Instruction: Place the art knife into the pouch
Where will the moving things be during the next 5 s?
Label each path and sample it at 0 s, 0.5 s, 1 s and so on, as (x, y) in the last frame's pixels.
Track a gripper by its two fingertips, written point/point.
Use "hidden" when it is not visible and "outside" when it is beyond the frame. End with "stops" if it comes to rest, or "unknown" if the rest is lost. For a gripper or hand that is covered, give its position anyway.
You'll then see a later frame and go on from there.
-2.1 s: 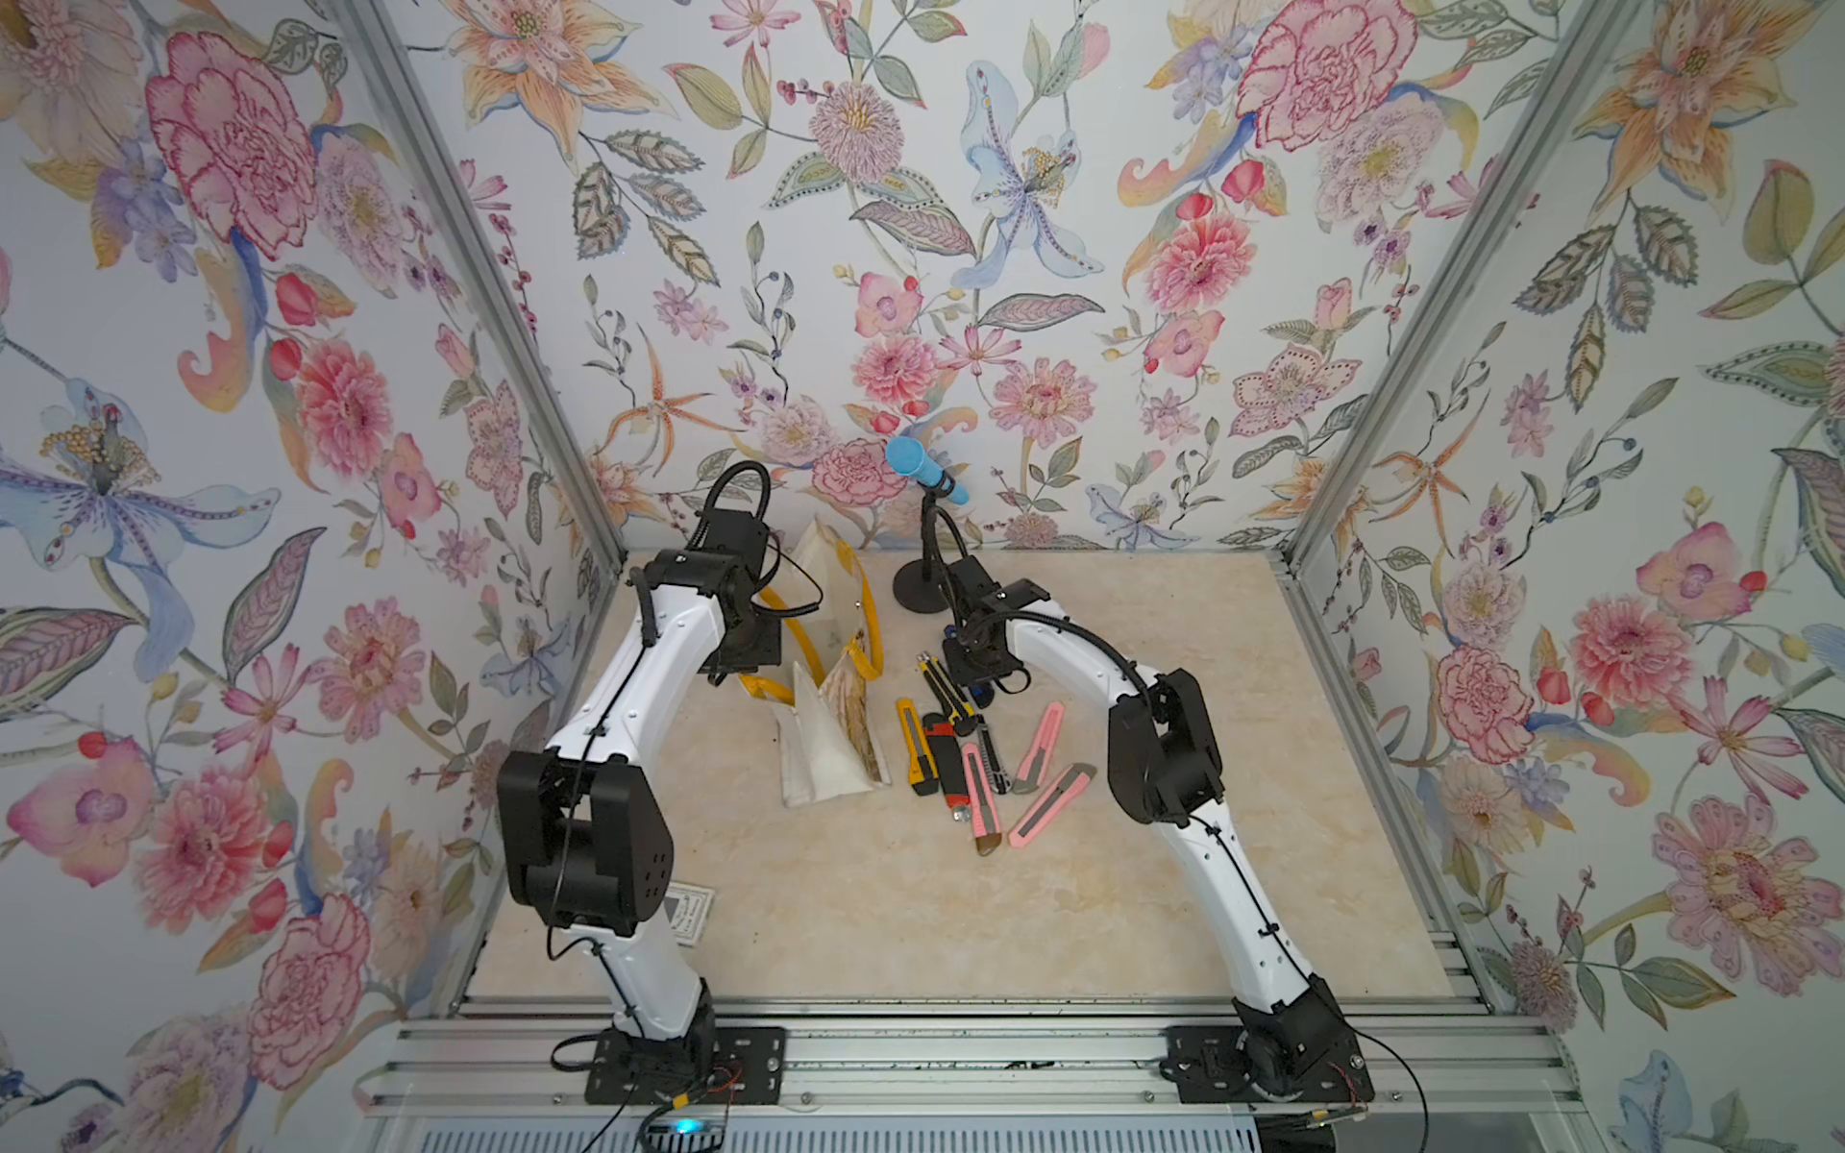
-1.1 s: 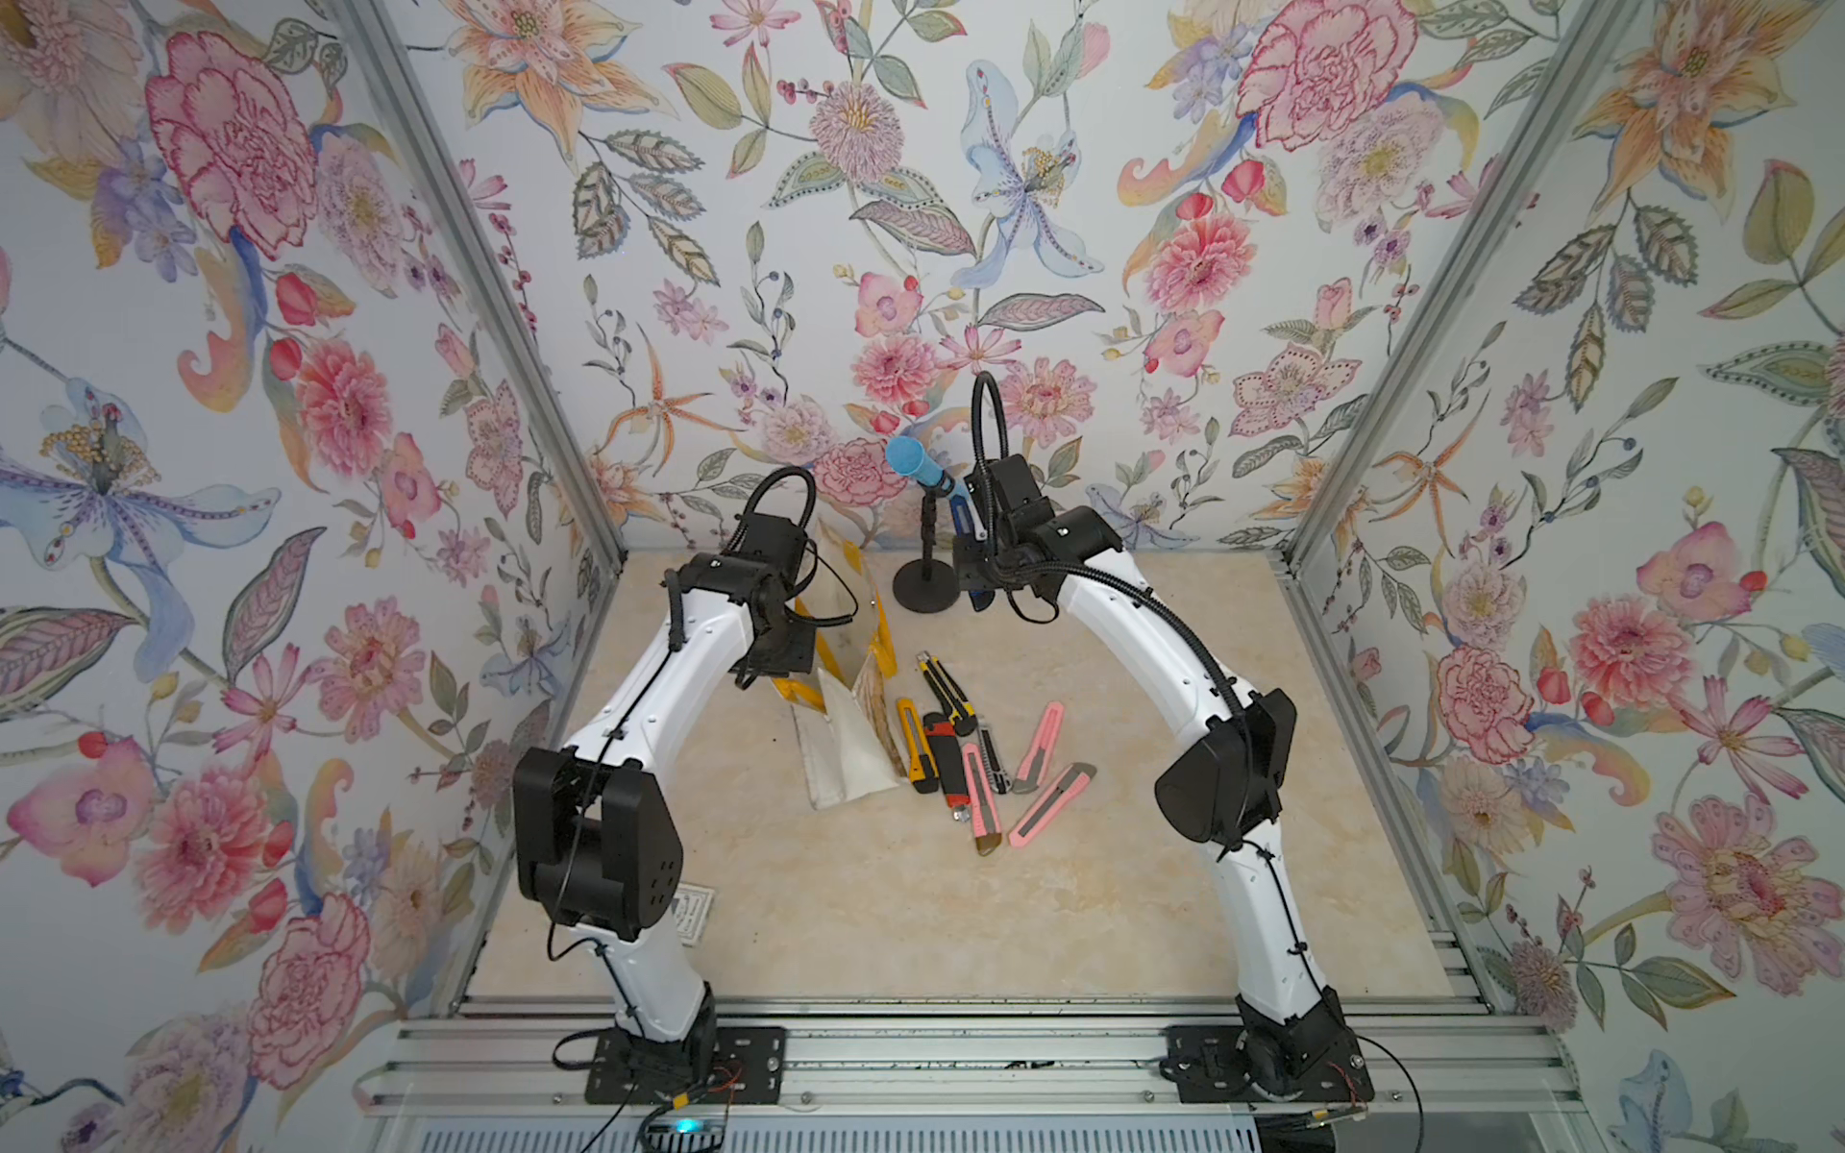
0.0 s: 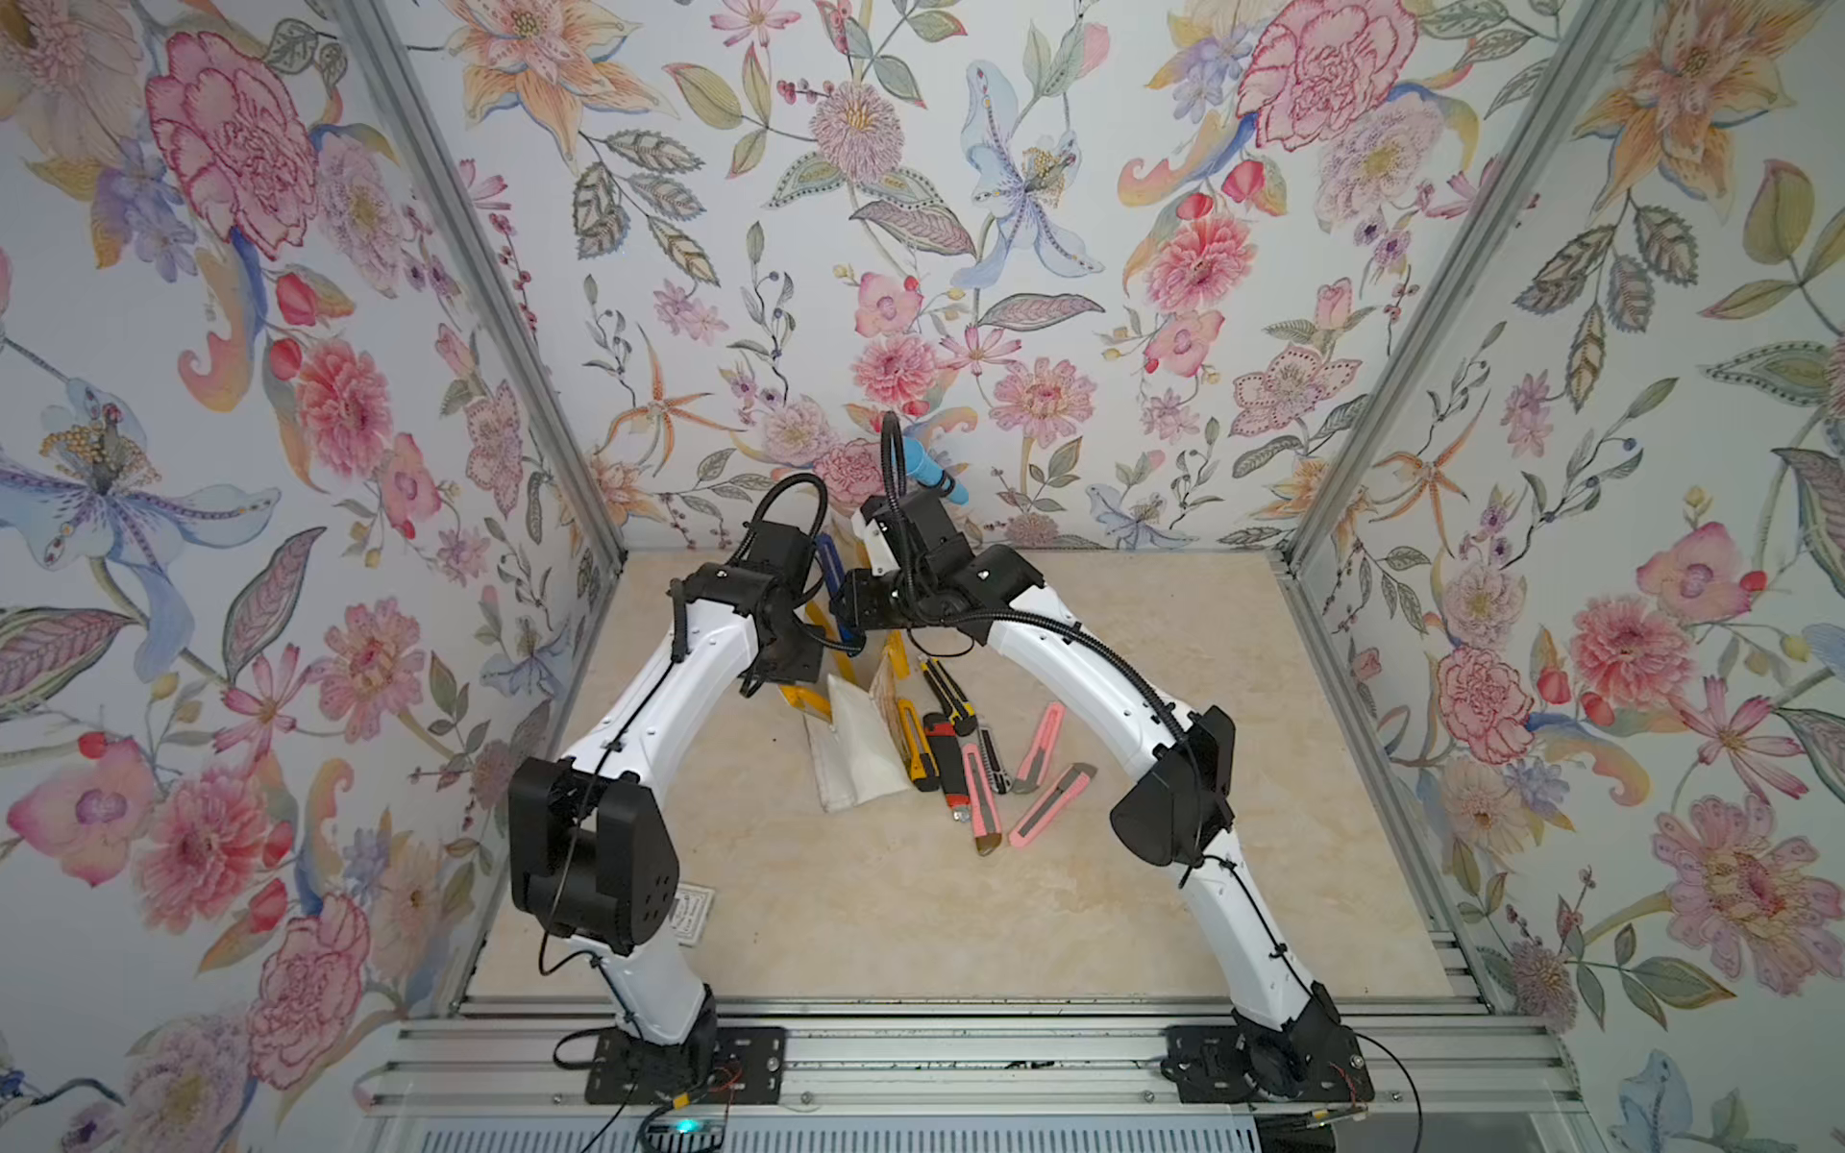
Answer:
blue art knife: (839, 591) (845, 620) (851, 649) (856, 680) stops
black and yellow art knife: (949, 695) (949, 695) (949, 695) (949, 695) (949, 695) (949, 695) (949, 695) (949, 695) (949, 695) (952, 673) (938, 566)
robot's right gripper: (830, 607)/(850, 607) (843, 629)/(863, 630) (834, 629)/(864, 629) (869, 544)/(905, 546) (947, 585)/(985, 586) (932, 662)/(968, 658) (933, 681)/(968, 674) (924, 700)/(958, 689) (938, 703)/(965, 695) (943, 697)/(964, 692) (934, 556)/(959, 554)

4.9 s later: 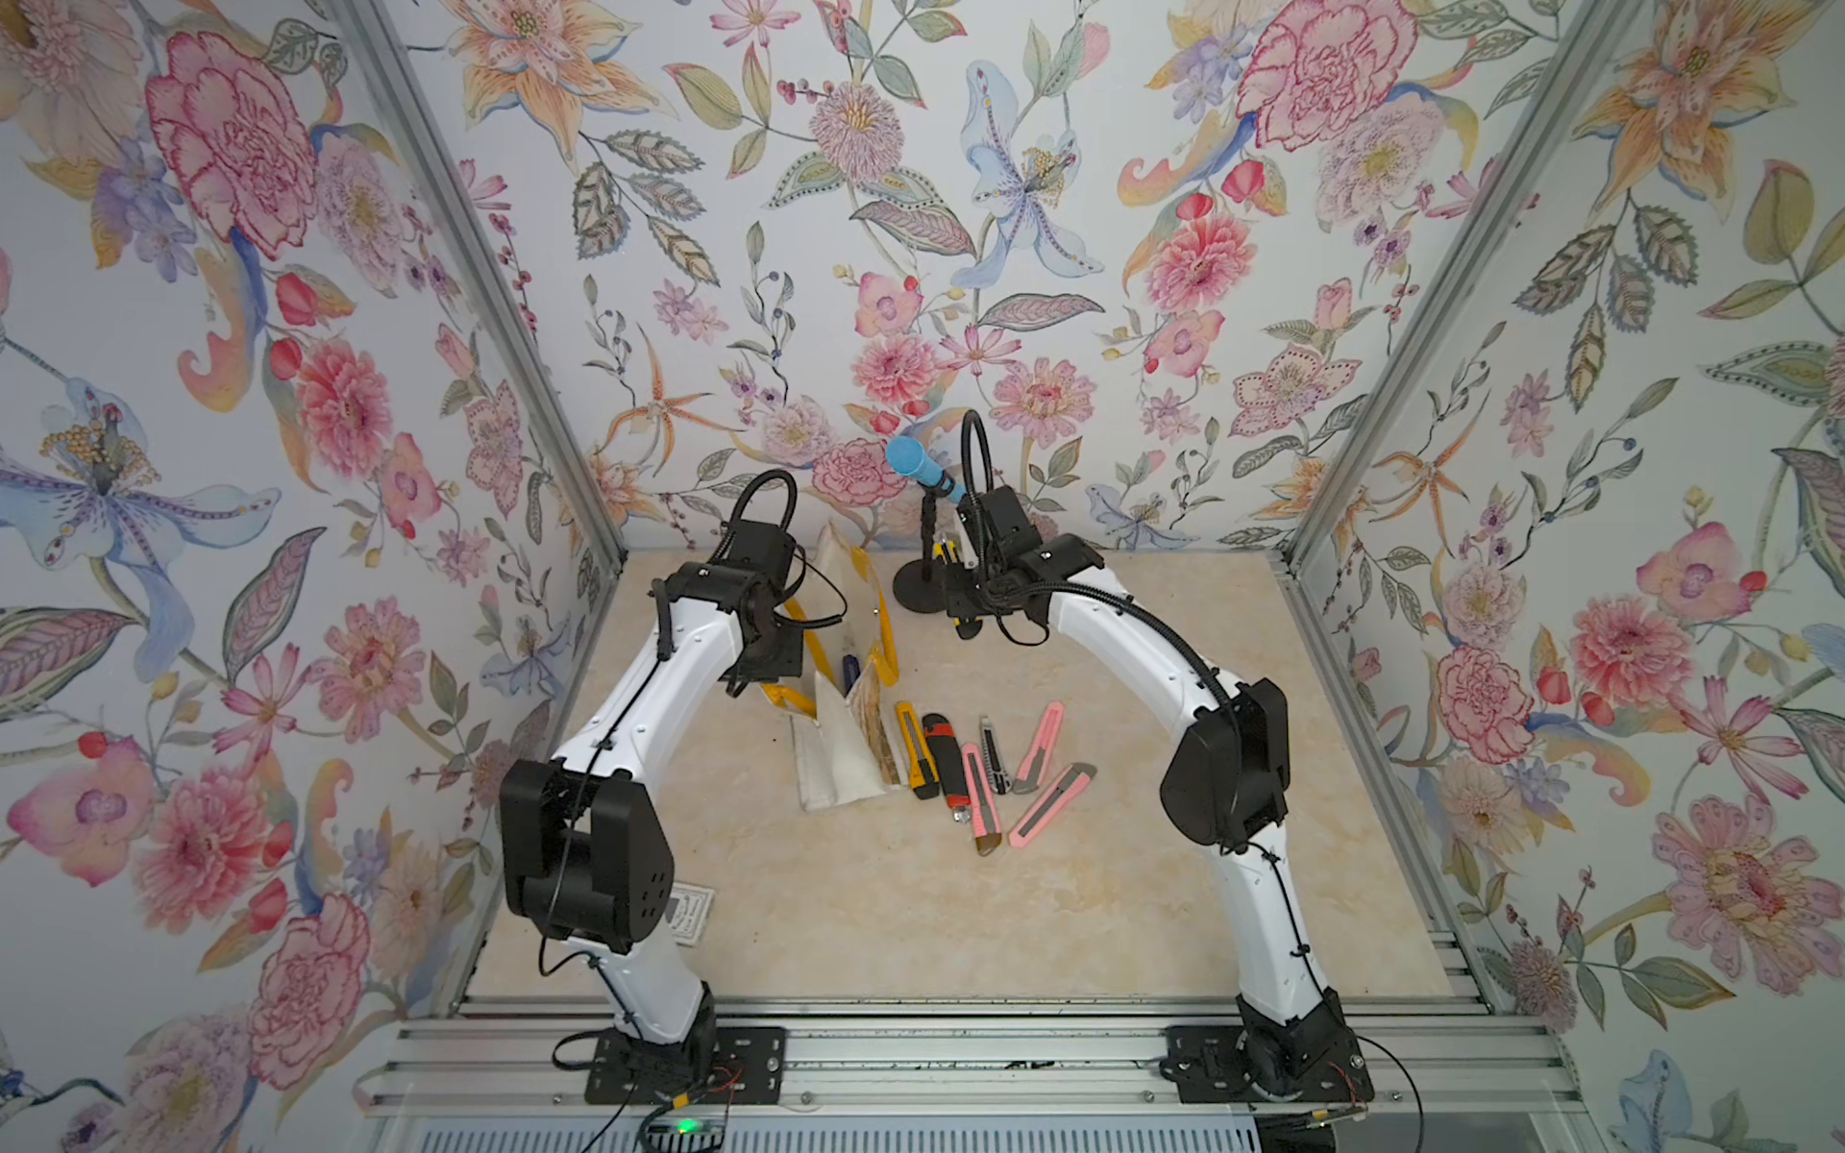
black and yellow art knife: (957, 585) (869, 521) (828, 578) (830, 601) (838, 610) (845, 618) (843, 637) (832, 672) stops
robot's right gripper: (945, 595)/(968, 593) (859, 525)/(883, 523) (815, 590)/(837, 589) (821, 610)/(843, 608) (837, 620)/(859, 619) (840, 620)/(862, 619) (836, 623)/(868, 619) (844, 590)/(877, 587) (953, 552)/(992, 552) (987, 718)/(1023, 715) (975, 744)/(1006, 740)

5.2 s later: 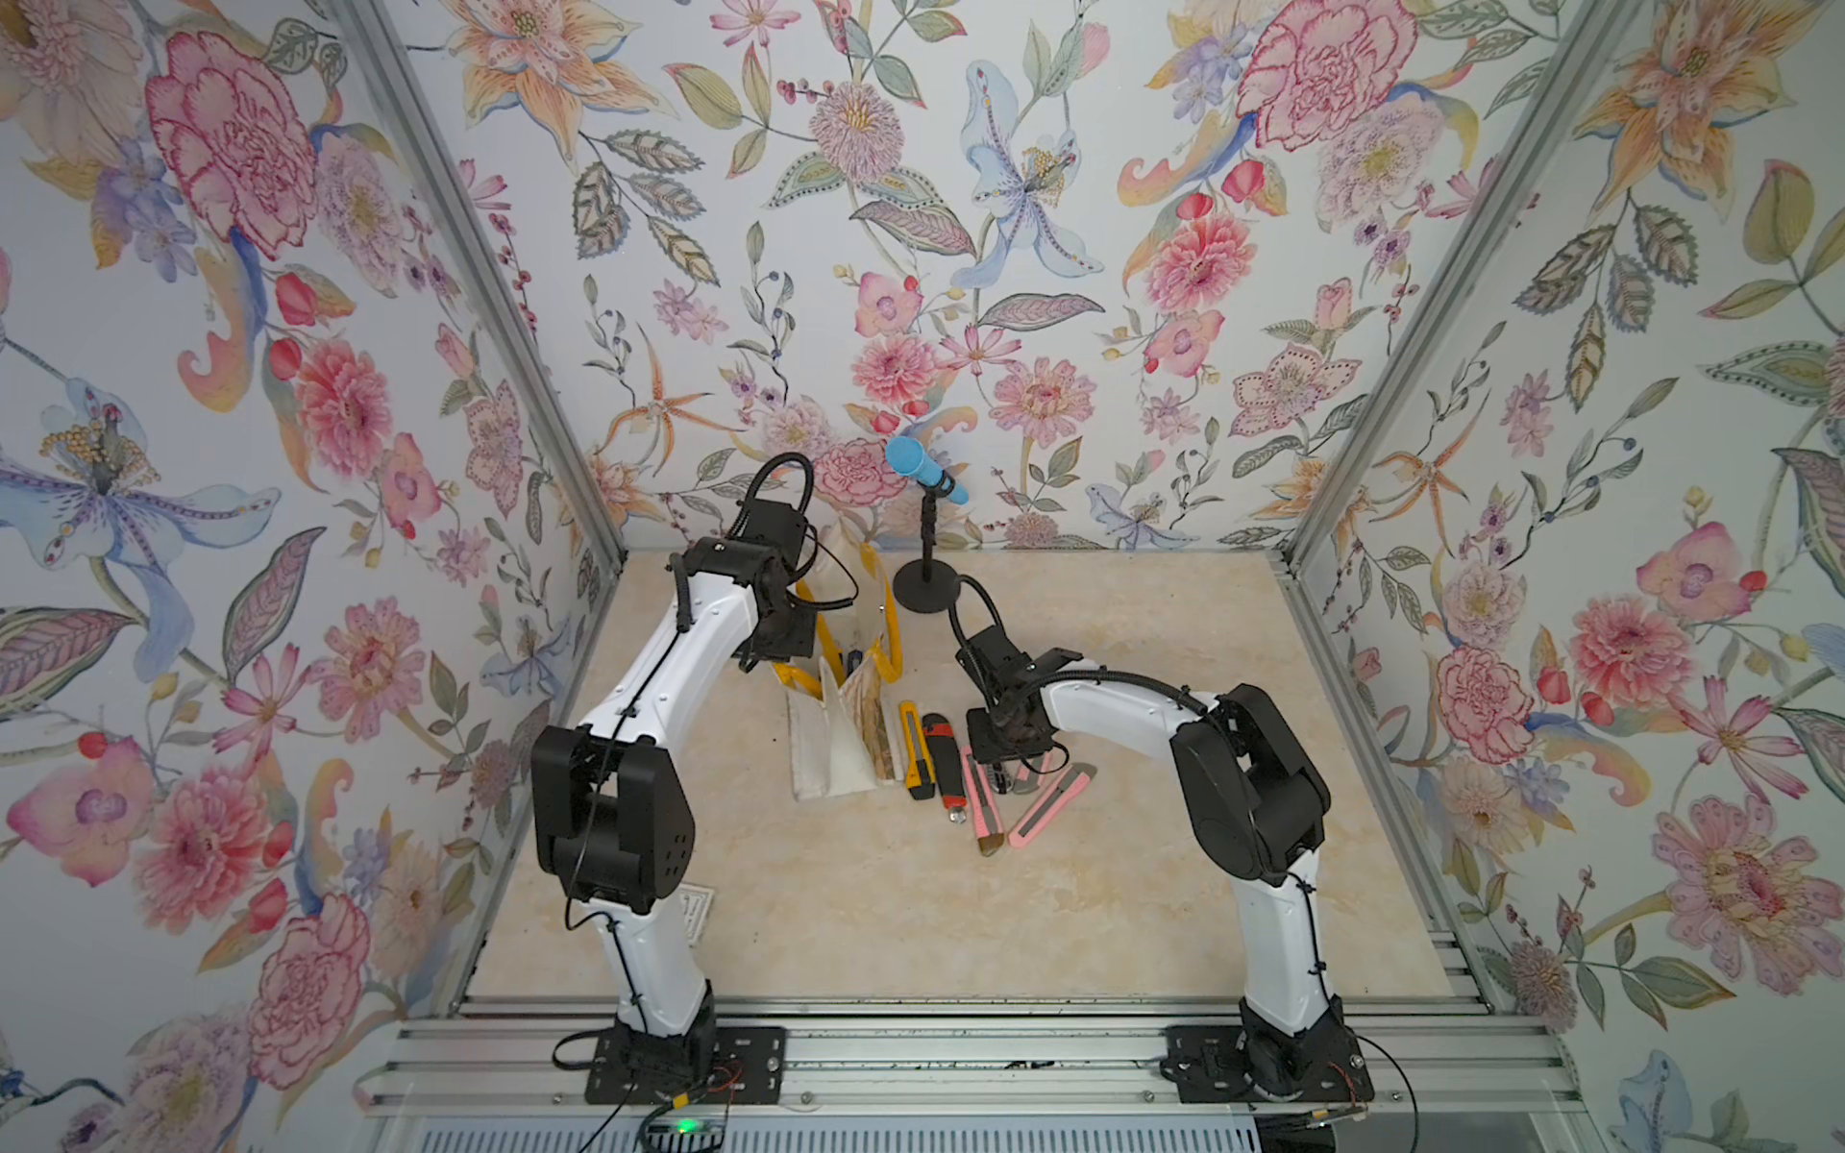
slim black and silver art knife: (992, 755) (970, 684) (946, 601) (921, 528) (904, 572) (886, 616) (870, 644) (858, 654) hidden hidden hidden
robot's right gripper: (982, 752)/(1009, 749) (991, 750)/(1005, 748) (990, 638)/(1004, 638) (898, 511)/(911, 513) (835, 590)/(847, 591) (862, 630)/(874, 631) (866, 634)/(881, 635) (859, 630)/(885, 631) (899, 532)/(939, 532) (1024, 626)/(1076, 636) (1015, 693)/(1080, 707)

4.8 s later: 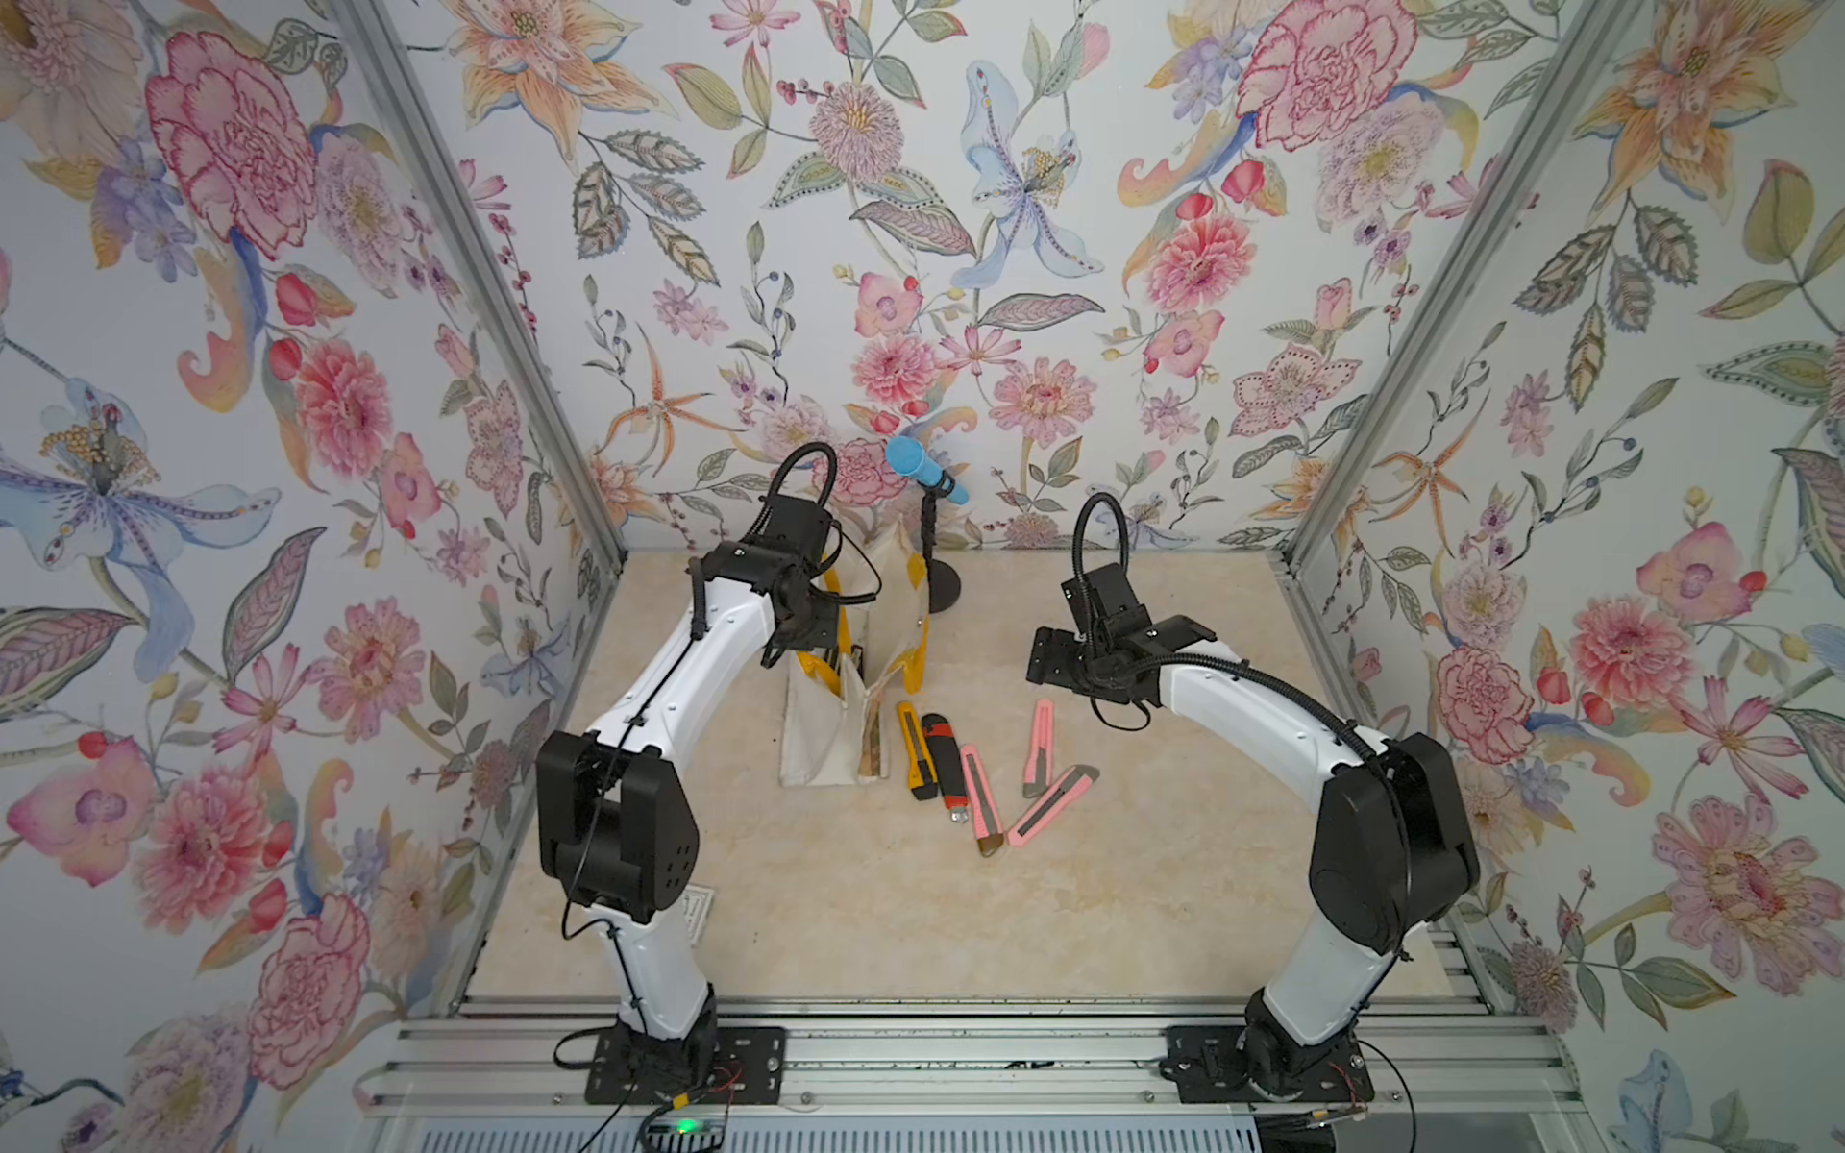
pink art knife with grey end: (1038, 749) (1038, 749) (1038, 749) (1037, 749) (1029, 719) (1015, 644) (931, 543) (853, 608) (862, 634) (865, 646) hidden
robot's right gripper: (1032, 663)/(1088, 677) (1008, 718)/(1072, 730) (1014, 744)/(1063, 750) (1023, 748)/(1056, 750) (1029, 747)/(1046, 748) (1011, 655)/(1029, 658) (929, 524)/(947, 526) (845, 602)/(861, 602) (845, 644)/(861, 644) (851, 645)/(872, 646) (849, 646)/(878, 647)

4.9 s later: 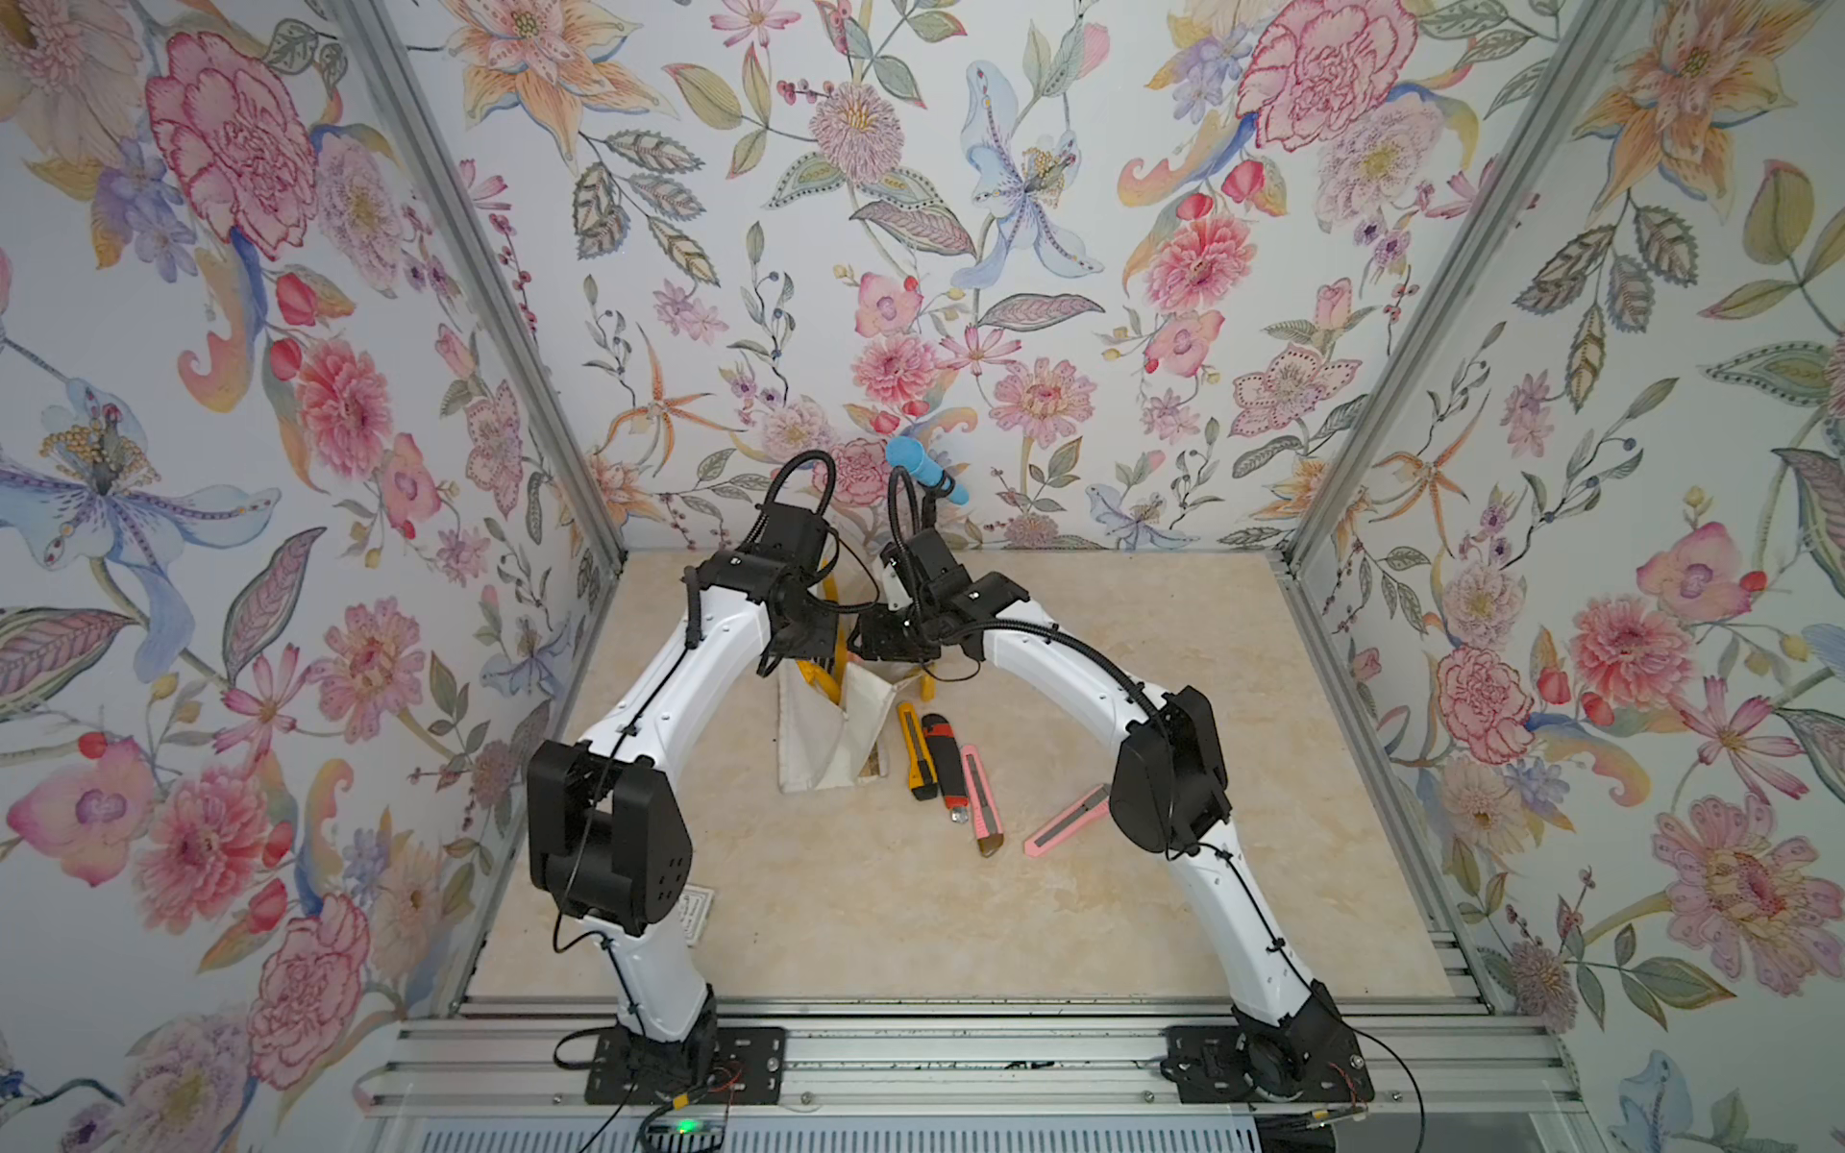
pink art knife with dark slider: (1075, 819) (1075, 819) (1075, 819) (1075, 819) (1075, 819) (1075, 819) (1075, 820) (1075, 822) (1069, 807) (1024, 656) (940, 578)
robot's right gripper: (847, 646)/(877, 648) (868, 592)/(904, 592) (933, 643)/(983, 636) (1005, 728)/(1057, 734) (1053, 750)/(1099, 778) (1078, 784)/(1123, 818) (1081, 794)/(1121, 823) (1085, 792)/(1109, 809) (1081, 776)/(1102, 790) (1048, 609)/(1070, 624) (934, 533)/(955, 544)

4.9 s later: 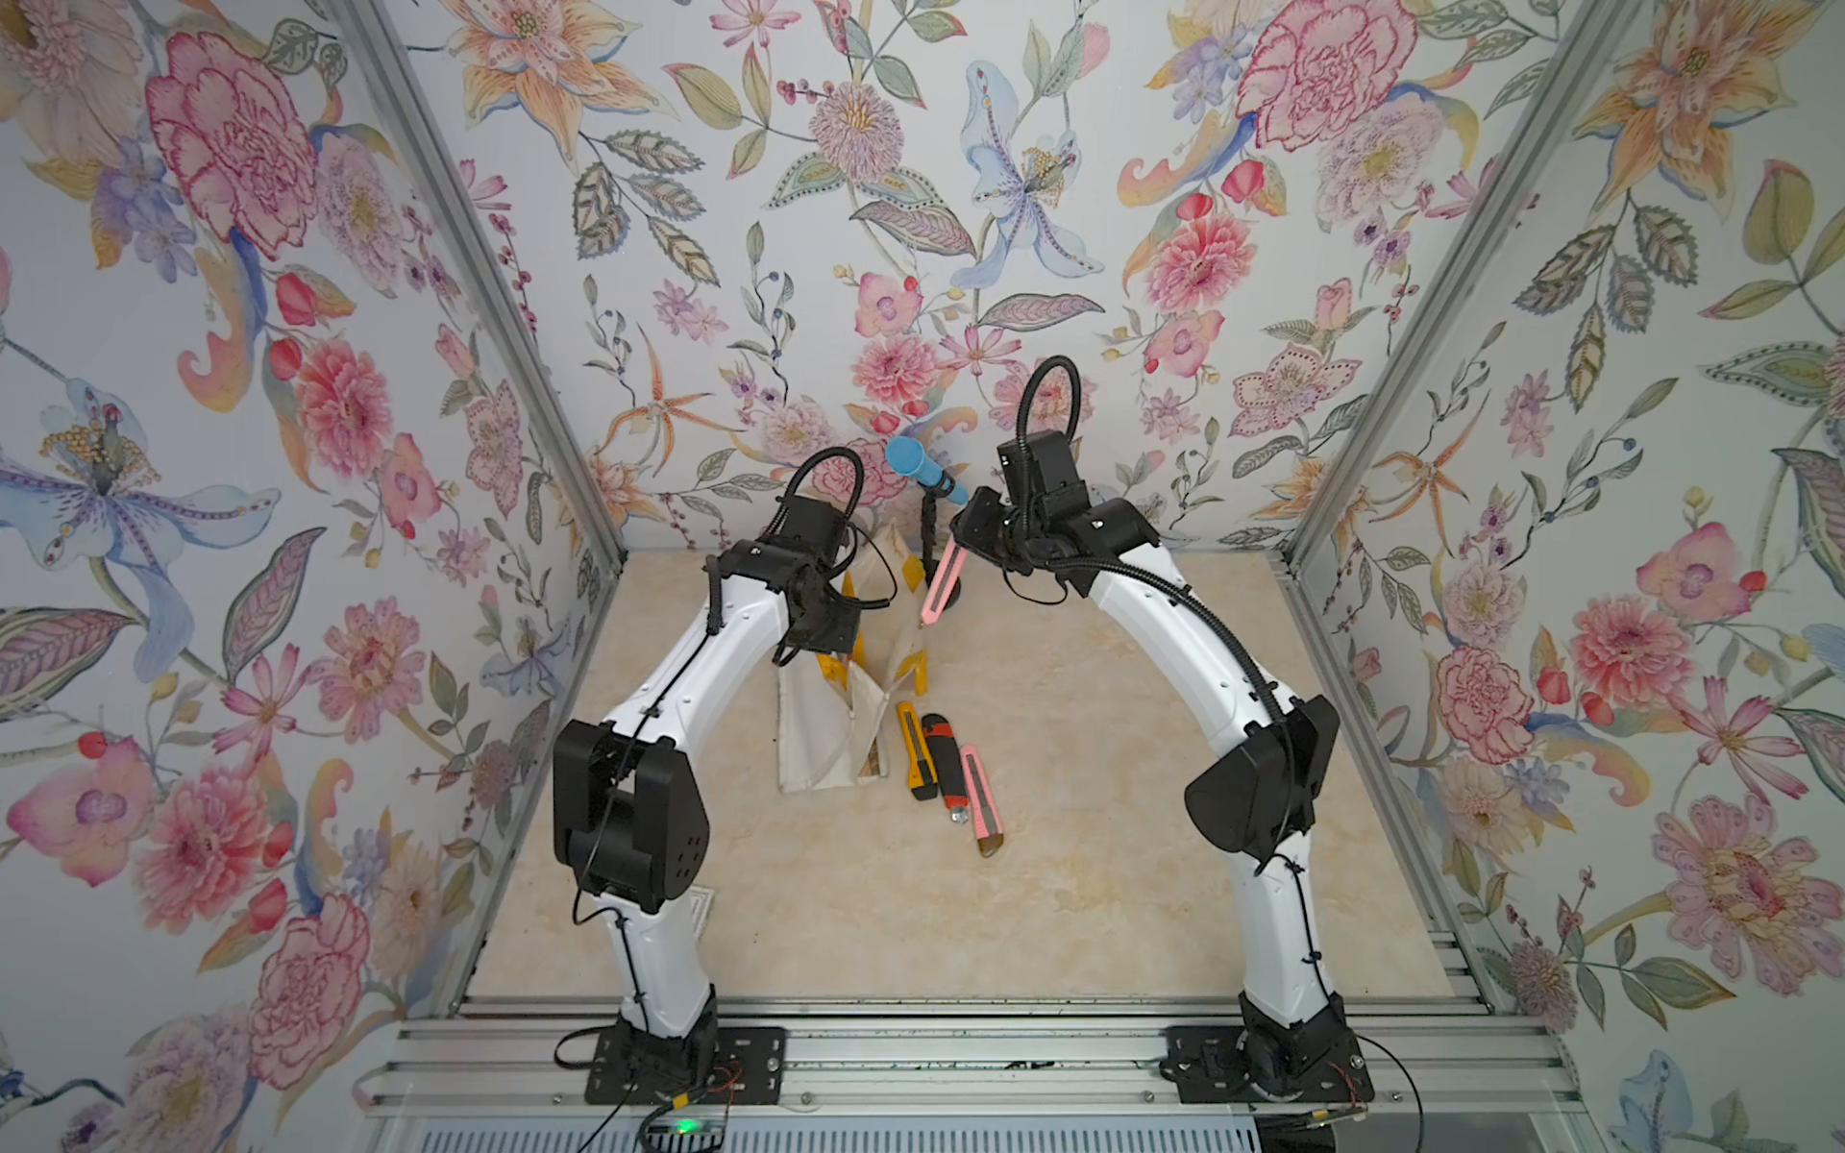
pink art knife with dark slider: (949, 571) (881, 624) (871, 643) (873, 651) hidden hidden hidden hidden hidden hidden hidden
pink art knife with brown end: (980, 801) (980, 801) (980, 801) (980, 801) (980, 801) (980, 801) (980, 801) (980, 801) (994, 792) (1007, 767) (1015, 752)
robot's right gripper: (952, 523)/(974, 535) (865, 593)/(886, 602) (860, 629)/(882, 636) (848, 626)/(886, 639) (903, 530)/(945, 544) (975, 693)/(1015, 697) (978, 803)/(1013, 795) (976, 812)/(1010, 802) (976, 810)/(1004, 800) (984, 804)/(1003, 797) (1017, 668)/(1037, 667)

